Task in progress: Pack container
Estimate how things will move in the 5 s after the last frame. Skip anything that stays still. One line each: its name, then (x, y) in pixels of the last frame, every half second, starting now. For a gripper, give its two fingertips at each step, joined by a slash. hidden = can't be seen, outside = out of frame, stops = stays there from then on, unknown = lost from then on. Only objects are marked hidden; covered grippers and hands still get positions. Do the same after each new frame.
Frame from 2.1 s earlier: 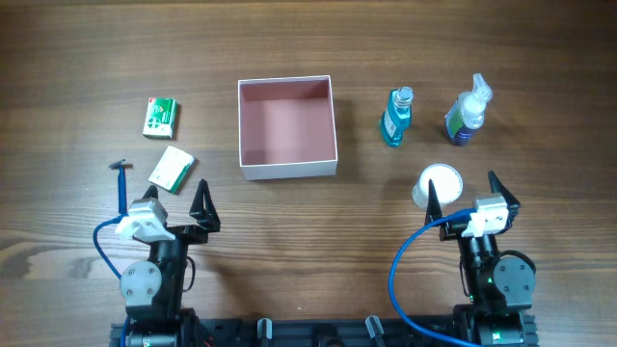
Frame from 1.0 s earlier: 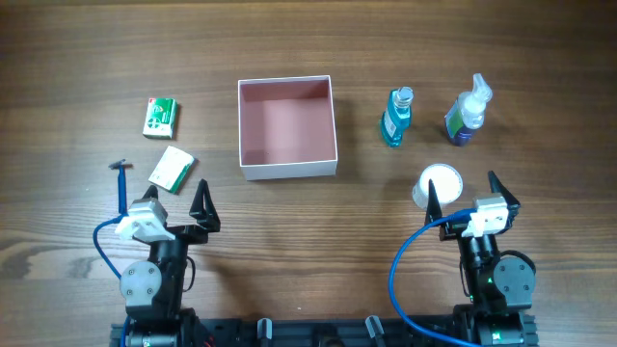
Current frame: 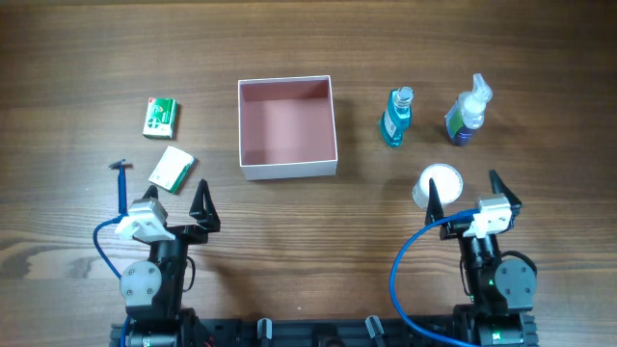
teal mouthwash bottle: (396, 117) (396, 117) (396, 117) (396, 117) (396, 117) (396, 117) (397, 117) (398, 117) (398, 112) (366, 98) (307, 99)
robot's left gripper: (156, 187)/(202, 182) (157, 187)/(201, 180) (143, 168)/(190, 149) (156, 163)/(201, 141) stops
robot's right gripper: (434, 180)/(489, 171) (435, 177)/(487, 170) (431, 122)/(484, 119) (417, 82)/(467, 79) (384, 90)/(431, 88) (381, 107)/(421, 106) (390, 107)/(413, 107) (393, 108)/(410, 108) (393, 105)/(410, 105) (364, 81)/(383, 77) (293, 84)/(314, 84)

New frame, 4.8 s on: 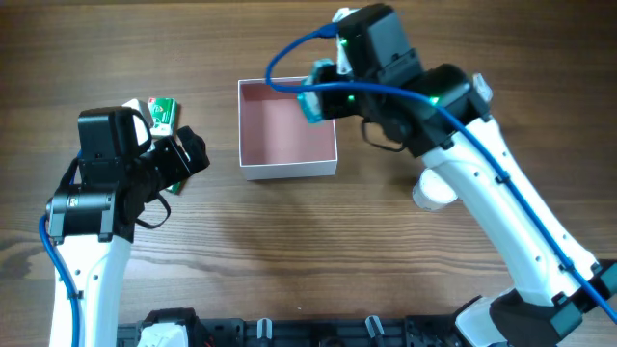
teal mouthwash bottle: (318, 89) (291, 113) (282, 103) (281, 103) stops
robot's right gripper: (313, 83)/(334, 80) (285, 100)/(304, 101) (278, 86)/(296, 88) (279, 97)/(296, 97) (277, 98)/(299, 98) (272, 97)/(302, 96) (267, 109)/(301, 106) (293, 89)/(338, 88) (479, 76)/(533, 90) (472, 99)/(523, 99) (458, 107)/(503, 108)

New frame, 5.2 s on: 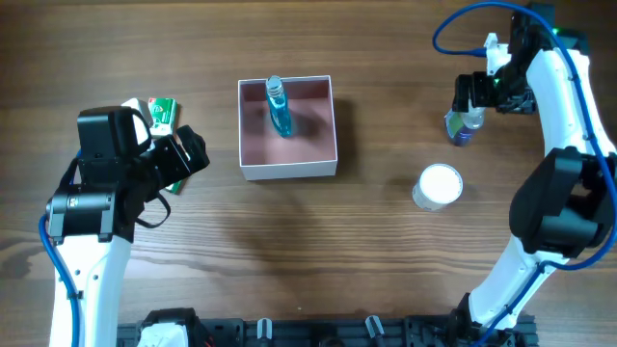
clear pump bottle with purple liquid: (468, 112) (468, 112) (469, 112) (469, 112) (459, 103) (391, 76) (326, 92) (312, 98) (309, 99) stops
robot's right gripper: (457, 108)/(500, 108) (460, 107)/(491, 107) (463, 106)/(485, 107) (464, 105)/(484, 107) (462, 101)/(482, 103) (380, 73)/(404, 72) (313, 77)/(335, 77) (307, 85)/(328, 85) (301, 85)/(322, 86) (301, 89)/(322, 90) (295, 88)/(328, 90)

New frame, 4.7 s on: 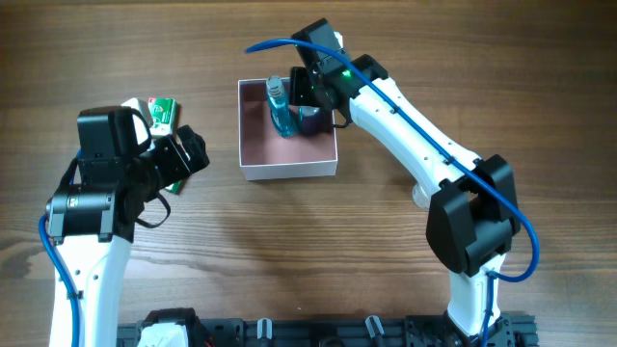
round white cotton swab jar: (438, 187) (438, 187) (438, 187) (438, 187) (438, 187) (438, 188) (438, 189) (438, 189) (399, 165) (350, 134) (344, 110)
robot's right gripper: (295, 88)/(327, 89) (295, 92)/(331, 92) (396, 71)/(447, 93) (454, 134)/(495, 168) (431, 167)/(469, 196) (425, 174)/(462, 200) (426, 176)/(456, 197) (426, 176)/(456, 197) (414, 142)/(450, 156) (322, 117)/(362, 112) (314, 116)/(355, 110)

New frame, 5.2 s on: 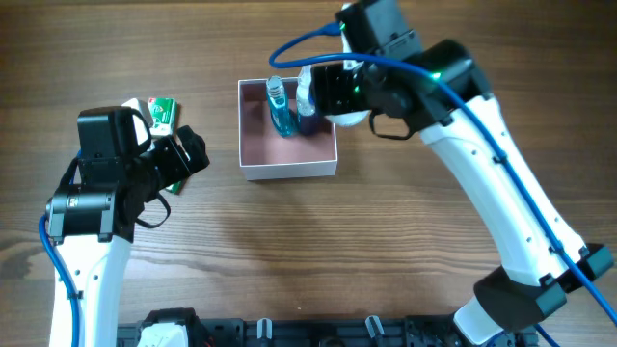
round white cotton swab jar: (346, 101) (324, 115) (320, 119) (319, 122) (316, 136) (314, 137) (304, 141) stops
robot's left gripper: (156, 164)/(202, 142) (156, 164)/(202, 142) (156, 164)/(202, 142) (156, 164)/(202, 142) (156, 164)/(202, 142) (156, 165)/(202, 143) (156, 165)/(202, 143) (156, 165)/(202, 143) (157, 175)/(202, 153) (147, 172)/(194, 149) (146, 175)/(194, 151)
robot's right gripper: (314, 90)/(358, 83) (302, 111)/(342, 102) (299, 116)/(337, 106) (297, 122)/(334, 113) (294, 133)/(330, 123) (294, 133)/(330, 123) (290, 134)/(334, 122) (299, 121)/(345, 114) (413, 66)/(465, 86) (467, 85)/(518, 113) (459, 169)/(508, 194)

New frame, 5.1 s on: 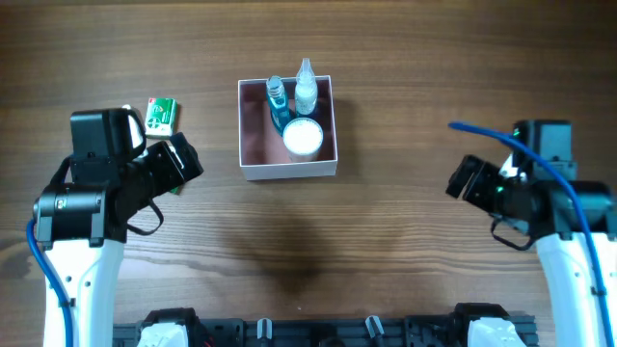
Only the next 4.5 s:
white and green soap box: (172, 170) (172, 170) (172, 170) (172, 170) (176, 170) (179, 168) (199, 148) (223, 133) (241, 129) (259, 124)
robot's left gripper: (146, 176)/(194, 153) (141, 152)/(192, 139) (153, 162)/(198, 162) (160, 172)/(202, 173) (167, 172)/(195, 172) (175, 171)/(186, 171) (192, 151)/(193, 151) (207, 131)/(208, 131) (242, 126)/(246, 126) (249, 124)/(253, 123)
robot's right gripper: (454, 179)/(502, 204) (439, 180)/(485, 199) stops

